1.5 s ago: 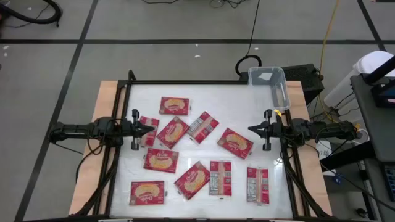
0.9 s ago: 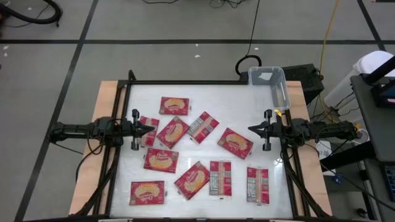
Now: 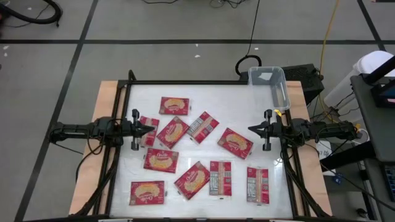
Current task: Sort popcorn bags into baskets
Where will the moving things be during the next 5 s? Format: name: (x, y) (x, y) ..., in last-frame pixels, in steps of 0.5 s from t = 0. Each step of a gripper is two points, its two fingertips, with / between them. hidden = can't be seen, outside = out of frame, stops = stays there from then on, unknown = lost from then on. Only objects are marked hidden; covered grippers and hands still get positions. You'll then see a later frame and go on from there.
robot's left gripper: (155, 129)/(155, 130) (155, 129)/(155, 130) (155, 129)/(155, 130) (155, 129)/(155, 130) (155, 129)/(155, 130) (155, 129)/(155, 130) (155, 129)/(155, 130) (155, 129)/(155, 129) (155, 129)/(155, 129) (155, 129)/(155, 129) (141, 124)/(141, 124)
robot's right gripper: (247, 130)/(247, 130) (247, 130)/(247, 130) (247, 130)/(247, 130) (247, 130)/(247, 130) (247, 130)/(247, 130) (247, 130)/(247, 130) (252, 122)/(252, 122) (245, 114)/(245, 114) (229, 114)/(229, 114) (219, 125)/(219, 125) (215, 136)/(215, 136)

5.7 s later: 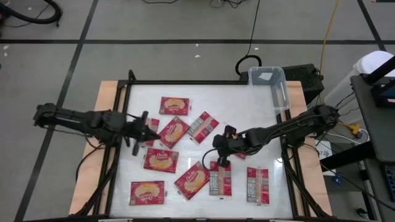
red popcorn bag: (235, 143) (235, 143) (235, 143) (235, 142) (236, 141) (230, 137) (217, 130) (208, 123) (206, 120) stops
robot's left gripper: (162, 138)/(162, 138) (176, 144)/(176, 145) (183, 147)/(183, 147) (184, 148)/(184, 148) (184, 148)/(184, 148) (184, 148)/(184, 148) (186, 136)/(187, 142) (198, 130)/(201, 140) (206, 125)/(212, 136) (204, 119)/(210, 127) (204, 124)/(204, 124)
robot's right gripper: (216, 147)/(216, 147) (218, 149)/(219, 142) (218, 145)/(219, 138) (217, 145)/(217, 137) (218, 146)/(218, 141) (214, 141)/(214, 141) (204, 127)/(204, 127) (205, 115)/(205, 115) (205, 112)/(205, 112) (205, 111)/(205, 111) (206, 118)/(206, 118)

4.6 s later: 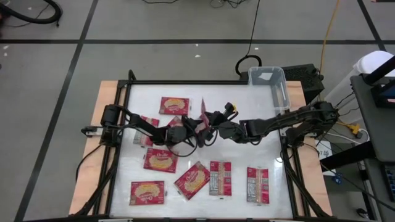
red popcorn bag: (204, 117) (206, 121) (208, 125) (212, 128) (220, 125) (229, 123) (248, 103) (262, 87) (264, 85) (265, 90) (265, 95)
robot's left gripper: (205, 121)/(209, 127) (203, 124)/(203, 124) (204, 127)/(204, 127) (204, 129)/(204, 129) (203, 126)/(204, 127) (198, 120)/(200, 126) (195, 116)/(197, 123) (194, 123)/(195, 128) (194, 127)/(196, 132) stops
robot's right gripper: (205, 112)/(205, 112) (206, 119)/(206, 119) (216, 126)/(219, 119) (214, 130)/(216, 121) (216, 125)/(216, 125) (230, 126)/(230, 125) (253, 102)/(253, 101) (265, 81)/(265, 80) (264, 87)/(264, 87) (264, 95)/(264, 95) (264, 99)/(265, 97)

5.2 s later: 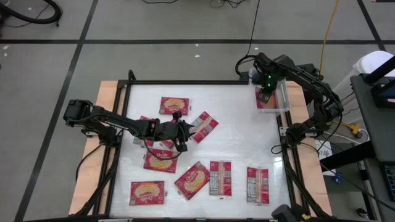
red popcorn bag: (173, 132) (173, 132) (173, 132) (173, 132) (173, 132) (173, 132) (173, 131) (180, 127) (187, 124) (191, 122) (195, 122)
robot's left gripper: (195, 126)/(196, 132) (195, 126)/(196, 132) (193, 126)/(194, 132) (179, 128)/(183, 136) (164, 129)/(169, 137) (156, 135)/(160, 144) (158, 136)/(160, 142) (169, 126)/(169, 126) (179, 113)/(179, 113) (185, 106)/(185, 106) (190, 109)/(190, 109)
robot's right gripper: (265, 95)/(267, 92) (259, 84)/(263, 77) (238, 103)/(241, 96) (219, 129)/(220, 122) (211, 138)/(211, 131) (206, 144)/(207, 137) (205, 144)/(205, 136) (203, 133)/(206, 126) (204, 128)/(207, 120) (203, 121)/(206, 113) (204, 118)/(205, 109)

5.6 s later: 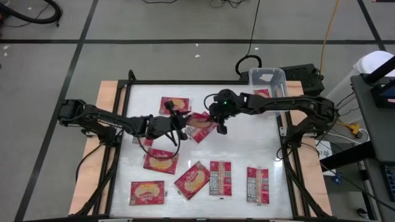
red popcorn bag: (199, 121) (206, 121) (210, 121) (209, 120) (206, 114) (200, 100) (198, 92) (202, 92) (204, 93) stops
robot's left gripper: (191, 111)/(192, 115) (191, 110)/(196, 123) (199, 120)/(203, 131) (202, 118)/(207, 127) (204, 122)/(204, 122) (190, 109)/(190, 109) (193, 101)/(193, 101) (195, 101)/(195, 101) (198, 102)/(198, 102) stops
robot's right gripper: (206, 119)/(206, 119) (221, 115)/(221, 114) (221, 118)/(220, 117) (217, 117)/(217, 117) (217, 114)/(217, 113) (215, 104)/(220, 100) (207, 98)/(212, 96) (204, 92)/(208, 91) (205, 88)/(210, 88) stops

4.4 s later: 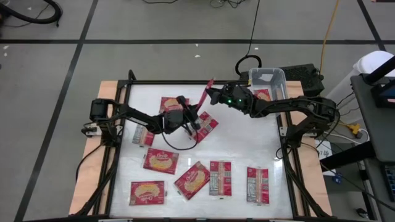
red popcorn bag: (204, 95) (205, 93) (206, 93) (208, 91) (228, 84) (255, 81) (263, 87) (266, 93) (265, 96) stops
robot's left gripper: (202, 105)/(202, 105) (201, 102)/(201, 102) (203, 105)/(203, 106) (198, 103)/(200, 108) (197, 117)/(201, 126) (198, 128)/(200, 135) (198, 130)/(200, 136) (198, 130)/(200, 135) stops
robot's right gripper: (206, 87)/(209, 87) (206, 88)/(209, 88) (207, 87)/(209, 87) (208, 86)/(209, 86) (230, 81)/(230, 81) (256, 71)/(256, 71) (271, 77)/(272, 77) (268, 88)/(269, 88) (266, 89)/(270, 87) (262, 88)/(268, 86) (240, 88)/(244, 85)

